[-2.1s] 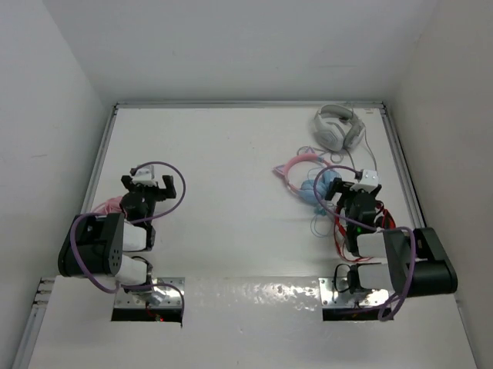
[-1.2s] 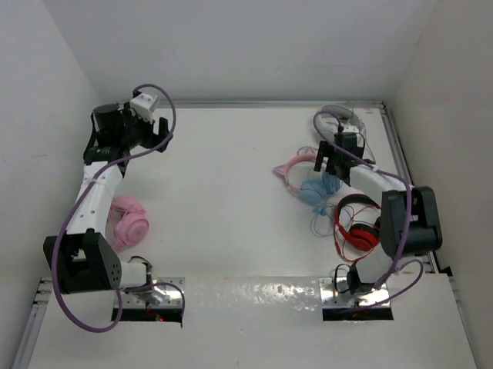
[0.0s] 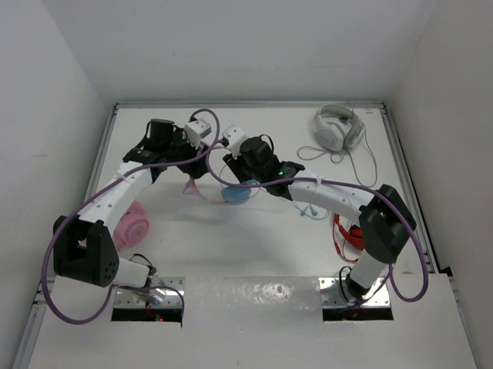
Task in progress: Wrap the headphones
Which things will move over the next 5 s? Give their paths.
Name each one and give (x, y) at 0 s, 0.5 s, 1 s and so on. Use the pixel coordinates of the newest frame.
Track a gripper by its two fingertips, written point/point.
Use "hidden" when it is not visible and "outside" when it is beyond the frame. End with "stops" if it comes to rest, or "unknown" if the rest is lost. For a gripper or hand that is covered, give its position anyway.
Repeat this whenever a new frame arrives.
pink and blue cat-ear headphones: (222, 178) (210, 182) (209, 173) (210, 177) (212, 184) (217, 190) (219, 183) (220, 175) (218, 147) (217, 121) (213, 119)
robot's left gripper: (198, 158)/(211, 169) (191, 167)/(195, 169) (191, 150)/(195, 153) (193, 158)/(197, 161) (195, 163)/(198, 167) (207, 170)/(209, 174) (204, 162)/(207, 165) (211, 163)/(213, 166) (209, 139)/(211, 142) (195, 102)/(199, 105) (192, 102)/(196, 105)
robot's right gripper: (236, 166)/(246, 157) (224, 177)/(243, 156) (249, 201)/(264, 175) (256, 178)/(270, 162) (259, 125)/(260, 124) (247, 101)/(248, 100) (240, 106)/(241, 106) (233, 89)/(234, 89) (223, 140)/(239, 129) (223, 162)/(234, 153) (244, 174)/(256, 157)

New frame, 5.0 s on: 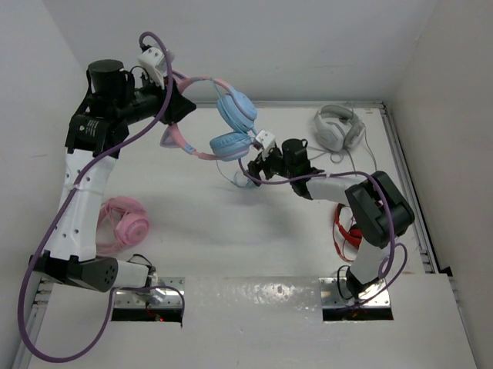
pink and blue cat-ear headphones: (213, 119) (212, 117) (180, 88) (169, 86) (161, 86) (156, 81) (159, 92) (203, 154) (231, 175) (230, 175) (232, 166)
robot's left gripper: (192, 102)/(196, 105) (191, 101)/(195, 104) (159, 90)/(163, 90) (135, 100)/(139, 98) (132, 97)/(136, 95) (125, 89)/(130, 87) (126, 98)/(130, 96) (182, 142)/(186, 144) (213, 146)/(216, 150) (212, 147)/(215, 151) (219, 140)/(222, 144)
robot's right gripper: (244, 173)/(257, 156) (235, 186)/(241, 172) (227, 206)/(227, 205) (215, 224)/(215, 223) (237, 213)/(237, 212) (240, 209)/(240, 209) (235, 212)/(235, 211) (220, 161)/(220, 160) (270, 86)/(271, 85) (291, 91)/(292, 90) (263, 126)/(264, 124)

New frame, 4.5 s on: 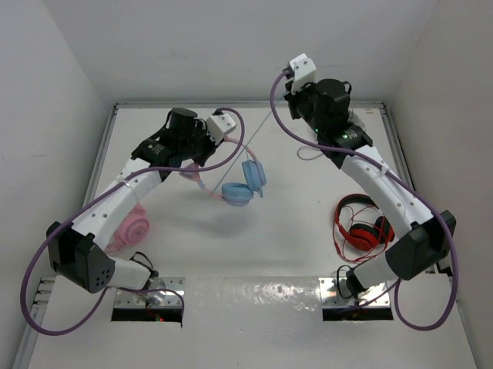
pink and blue cat-ear headphones: (230, 175) (232, 166) (235, 157) (226, 136) (207, 106) (184, 96) (182, 121) (211, 163) (229, 178) (233, 182) (233, 180)
robot's left gripper: (212, 148)/(215, 152) (220, 137)/(223, 141) (222, 127)/(225, 131) (218, 123)/(222, 127) (184, 96)/(188, 97) (156, 103)/(160, 101) (157, 124)/(160, 124) (194, 147)/(197, 149) (215, 154)/(217, 157) (217, 163)/(219, 165) (216, 163)/(219, 165)
robot's right gripper: (289, 91)/(290, 90) (260, 131)/(261, 130) (233, 170)/(235, 166) (230, 174)/(233, 171) (225, 192)/(225, 192) (209, 212)/(209, 211) (201, 214)/(201, 213) (213, 163)/(213, 162) (242, 134)/(243, 133) (245, 142)/(246, 142) (250, 145)/(251, 145)

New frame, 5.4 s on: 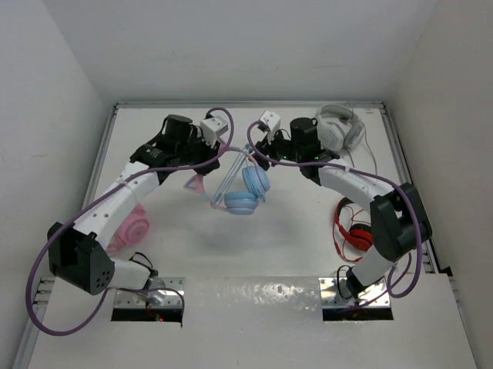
pink and blue cat-ear headphones: (233, 181) (205, 165) (172, 150) (159, 163) (156, 184) (151, 183) (143, 182) (138, 162) (137, 158) stops
robot's left gripper: (217, 163)/(220, 165) (191, 146)/(194, 148) (145, 144)/(149, 145) (132, 158)/(135, 159) (131, 173)/(134, 174) (125, 174)/(129, 175) (120, 176)/(123, 177) (121, 165)/(124, 165) (119, 163)/(122, 163) (118, 166)/(121, 166) (114, 166)/(117, 166)
robot's right gripper: (249, 158)/(257, 146) (251, 187)/(264, 167) (255, 195)/(267, 176) (256, 199)/(268, 180) (257, 200)/(270, 181) (259, 200)/(271, 181) (259, 201)/(272, 182) (260, 203)/(273, 184) (259, 201)/(272, 182) (260, 203)/(273, 185) (260, 205)/(273, 187)

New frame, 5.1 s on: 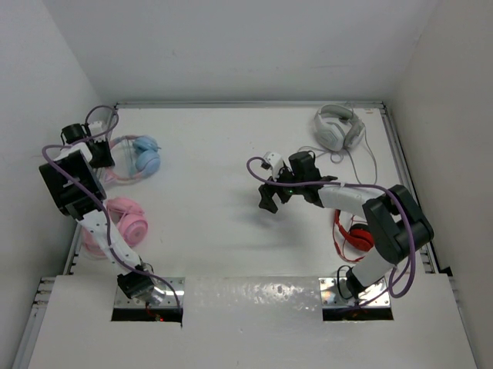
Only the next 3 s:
robot's left gripper: (112, 164)/(115, 164) (101, 166)/(120, 163) (77, 152)/(106, 149) (143, 137)/(165, 145) (172, 170)/(190, 181) (174, 199)/(189, 214) (182, 211)/(193, 230)
robot's right gripper: (260, 205)/(273, 187) (259, 204)/(273, 186) (276, 177)/(293, 166) (326, 174)/(351, 178) (324, 181)/(350, 188) (319, 188)/(344, 194) (317, 189)/(341, 195)

